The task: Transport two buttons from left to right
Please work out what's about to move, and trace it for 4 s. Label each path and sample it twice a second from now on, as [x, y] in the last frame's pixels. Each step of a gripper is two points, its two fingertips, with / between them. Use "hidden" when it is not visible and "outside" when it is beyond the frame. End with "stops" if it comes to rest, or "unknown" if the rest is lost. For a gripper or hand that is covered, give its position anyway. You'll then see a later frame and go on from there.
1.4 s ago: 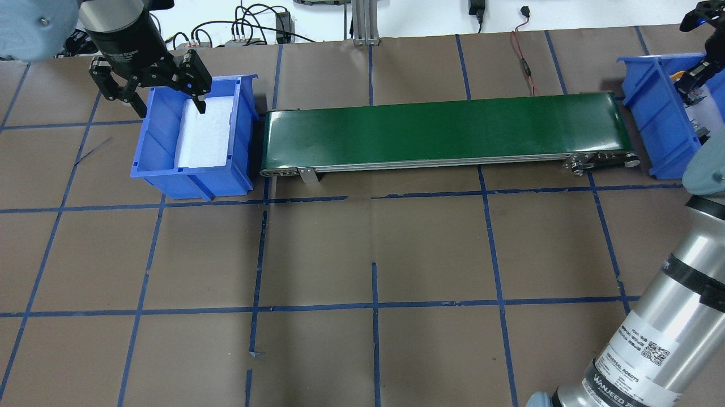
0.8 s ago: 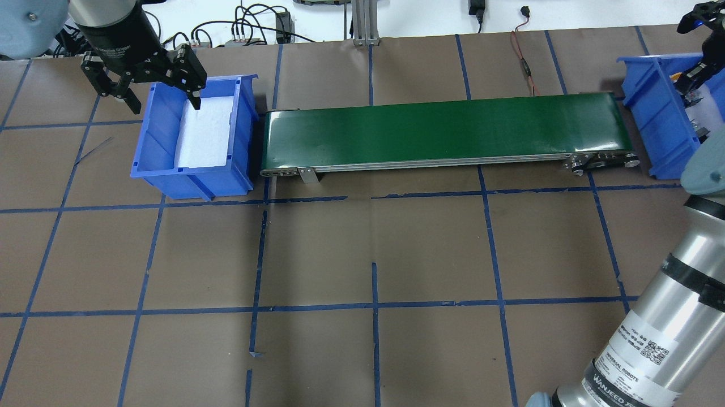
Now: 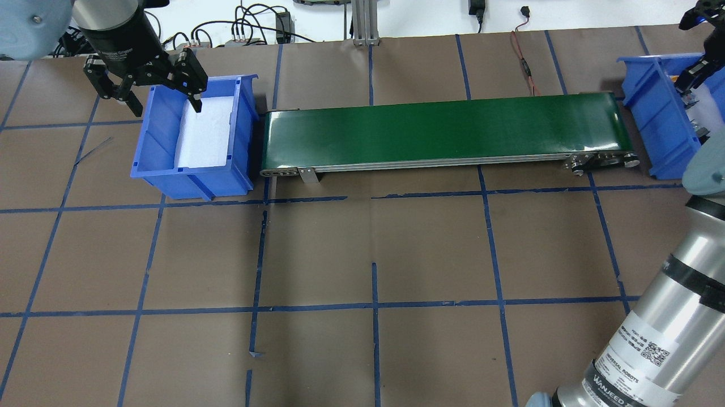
robot's right gripper: [678, 95]/[694, 86] [685, 84]/[701, 74] [697, 49]/[716, 37] [613, 15]/[634, 2] [514, 12]/outside [494, 63]/[548, 52] [509, 127]/[566, 118] [511, 131]/[570, 121] [511, 132]/[571, 122]

